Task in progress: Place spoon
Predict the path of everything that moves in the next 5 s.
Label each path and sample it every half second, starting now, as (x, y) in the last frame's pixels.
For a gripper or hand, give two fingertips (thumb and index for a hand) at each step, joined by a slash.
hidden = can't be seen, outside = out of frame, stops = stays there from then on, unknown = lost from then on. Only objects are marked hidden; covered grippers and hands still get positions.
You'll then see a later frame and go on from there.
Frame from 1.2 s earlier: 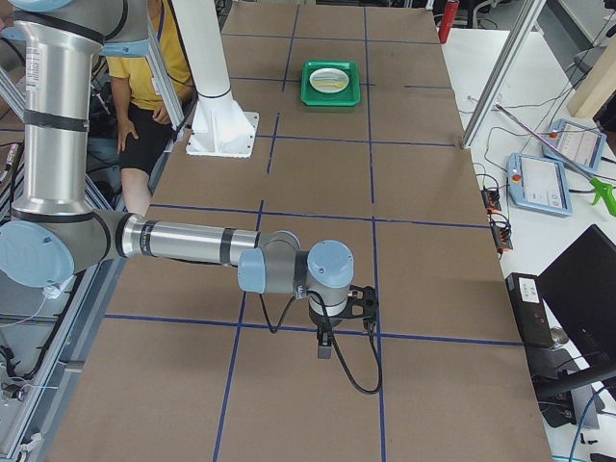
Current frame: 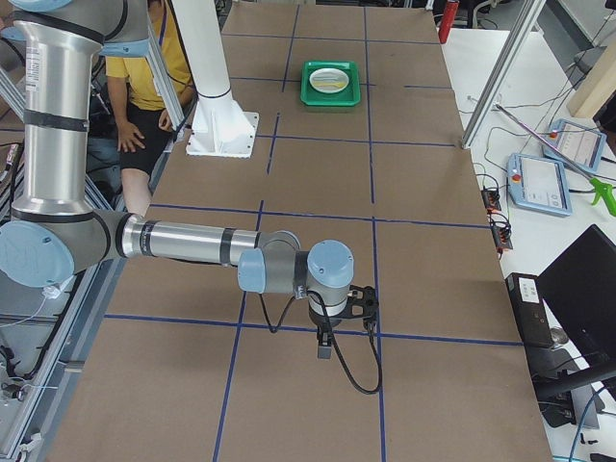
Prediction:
right gripper: outside outside (340, 69)/(340, 65) (334, 79)/(334, 75) (331, 84)/(331, 80) (329, 86)/(329, 82) (328, 87)/(328, 84) (328, 86)/(328, 83) (328, 86)/(328, 83) (329, 87)/(329, 84) (330, 92)/(330, 89)
hand on the left: (144, 138)/(144, 147) (134, 142)/(131, 151) (124, 146)/(118, 155) (119, 149)/(111, 159) (127, 141)/(122, 149) (137, 142)/(132, 152) (141, 142)/(135, 153) (140, 139)/(133, 148) (138, 136)/(130, 143) (141, 133)/(134, 139) (153, 132)/(148, 138)

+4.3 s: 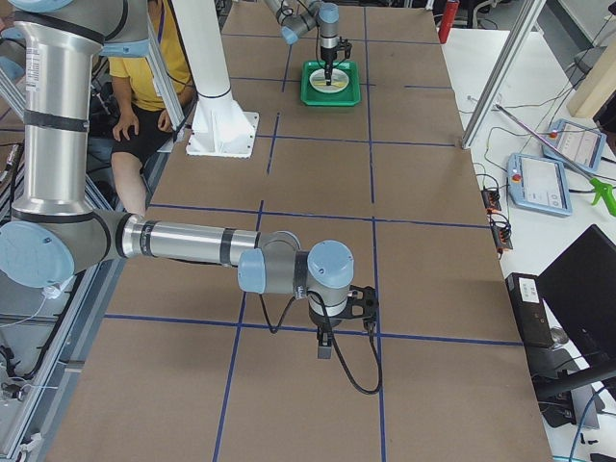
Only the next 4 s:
yellow plastic spoon: (329, 84) (330, 88) (332, 92) (332, 95) stops
hand on the left: (137, 134)/(129, 140) (148, 132)/(143, 138) (160, 131)/(157, 137) (163, 130)/(162, 137) (158, 129)/(158, 137) (156, 129)/(157, 137) (155, 129)/(156, 136) (153, 127)/(155, 134) (151, 125)/(154, 132)

